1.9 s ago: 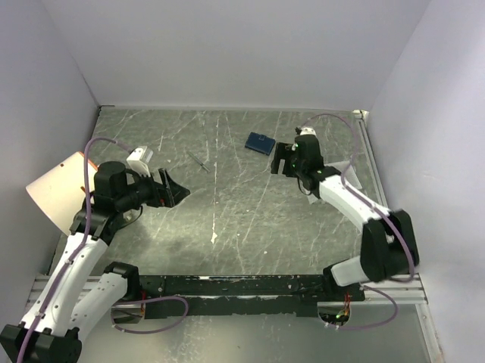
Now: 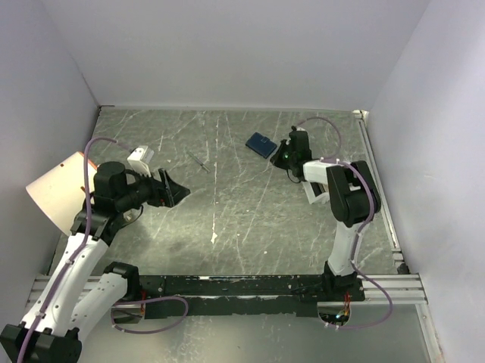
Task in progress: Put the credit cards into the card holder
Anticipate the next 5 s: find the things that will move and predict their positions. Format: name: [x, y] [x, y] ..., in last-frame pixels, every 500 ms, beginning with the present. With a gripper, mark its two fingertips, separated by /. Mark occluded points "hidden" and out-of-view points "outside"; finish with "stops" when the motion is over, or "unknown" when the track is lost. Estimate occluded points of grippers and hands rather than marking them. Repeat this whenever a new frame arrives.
blue card holder: [261, 145] [261, 145] [260, 145] [256, 144] [252, 153] [248, 176] [239, 199] [236, 202] [235, 201] [232, 206] [228, 212]
robot's left gripper: [172, 187]/[188, 190] [175, 174]/[191, 180] [176, 182]/[192, 190] [176, 182]/[192, 190] [179, 183]/[193, 192] [194, 180]/[207, 194] [224, 197]/[231, 218] [232, 202]/[238, 225] [234, 198]/[243, 217] [236, 204]/[237, 205] [227, 212]/[228, 213]
robot's right gripper: [271, 159]/[272, 160] [270, 153]/[277, 155] [264, 146]/[278, 146] [265, 144]/[271, 144] [266, 150]/[267, 150] [262, 172]/[262, 172] [247, 194]/[248, 194] [246, 198]/[246, 198] [245, 195]/[246, 196] [245, 194]/[247, 196] [255, 190]/[267, 191]

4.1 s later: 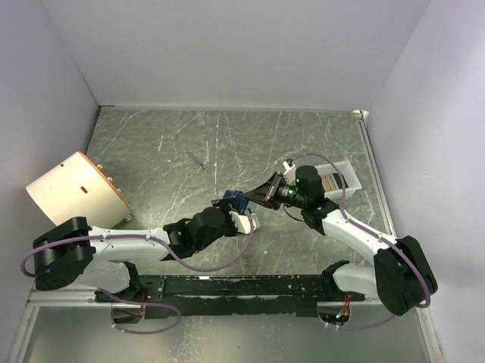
blue card holder: [235, 201] [232, 207] [226, 213] [227, 222] [230, 235] [230, 238] [231, 239] [231, 238] [232, 239] [231, 238] [227, 230]
robot's left gripper: [234, 197]/[242, 215] [235, 205]/[236, 206] [225, 212]/[227, 213] [221, 214]/[223, 215] [226, 228]/[228, 228] [226, 231]/[227, 231] [226, 233]/[227, 232] [226, 232]/[227, 232] [226, 233]/[227, 233] [220, 234]/[228, 233] [207, 212]/[221, 210]
robot's right gripper: [245, 195]/[246, 196] [245, 193]/[248, 196] [256, 192]/[268, 193] [245, 214]/[255, 210] [234, 230]/[243, 225] [232, 235]/[241, 230] [235, 235]/[240, 232] [242, 231]/[243, 231] [239, 235]/[243, 234] [241, 231]/[242, 231] [238, 228]/[238, 228]

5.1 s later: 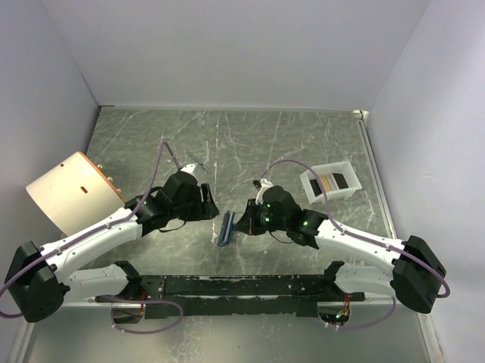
robot's left gripper: [204, 213]/[218, 211] [207, 222]/[221, 221] [211, 224]/[222, 224] [210, 225]/[221, 225] [214, 225]/[223, 224] [218, 225]/[218, 225] stops
robot's right gripper: [235, 227]/[236, 227] [233, 225]/[234, 225] [234, 224]/[234, 224] [235, 224]/[235, 224] [235, 224]/[235, 224] [244, 228]/[245, 227] [243, 221]/[250, 221] [225, 221]/[233, 221] [229, 231]/[237, 231] [238, 227]/[243, 226] [247, 227]/[251, 227]

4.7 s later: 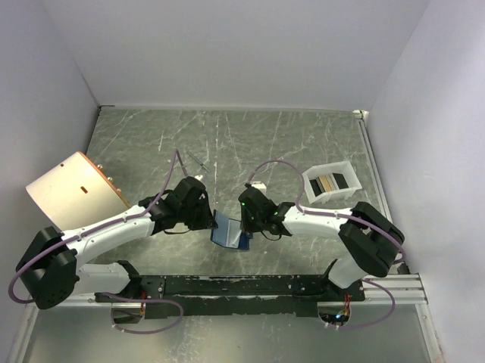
robot's right gripper: [242, 226]/[247, 226] [249, 229]/[254, 229] [227, 222]/[231, 223] [223, 233]/[229, 233] [231, 231]/[238, 232] [239, 231]/[244, 231] [242, 233]/[246, 232] [247, 236]/[249, 235] stops

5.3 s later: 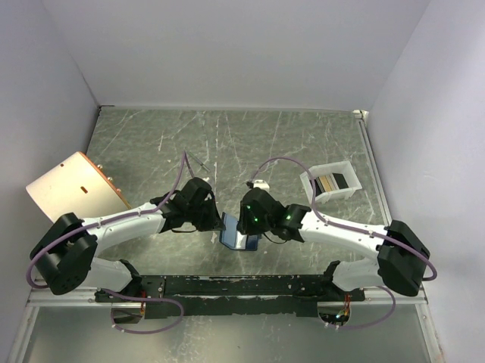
robot's left gripper: [225, 228]/[225, 228] [224, 228]/[224, 228] [222, 229]/[224, 229] [220, 231]/[224, 230] [224, 231]/[224, 231] [221, 233]/[221, 233] [221, 233]/[221, 233] [221, 233]/[221, 233] [220, 233]/[220, 233] [219, 233]/[219, 233] [213, 234]/[217, 233]
robot's right gripper: [238, 227]/[243, 227] [225, 234]/[235, 233] [224, 238]/[235, 237] [231, 240]/[238, 239] [234, 240]/[238, 239] [231, 239]/[239, 238] [222, 239]/[233, 237] [223, 240]/[232, 239] [226, 241]/[238, 240] [230, 234]/[248, 232] [234, 235]/[242, 234]

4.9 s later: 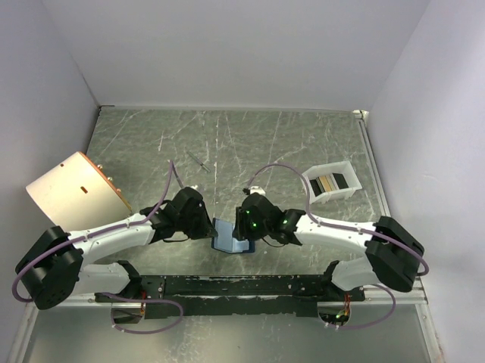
white tray of cards: [331, 181] [331, 181] [331, 181] [331, 181] [331, 181] [331, 181] [331, 181] [332, 180] [339, 180] stops
robot's left gripper: [215, 234]/[217, 233] [211, 225]/[216, 224] [215, 225]/[221, 223] [225, 231]/[228, 231] [235, 226]/[238, 226] [237, 230]/[241, 230] [239, 230]/[243, 230] stops
robot's right gripper: [234, 234]/[242, 233] [236, 238]/[240, 237] [231, 225]/[238, 223] [257, 188]/[266, 188] [302, 170]/[313, 171] [316, 181]/[329, 181] [319, 183]/[332, 182] [325, 181]/[337, 180] [337, 181]/[349, 181] [344, 179]/[359, 179] [347, 177]/[366, 178]

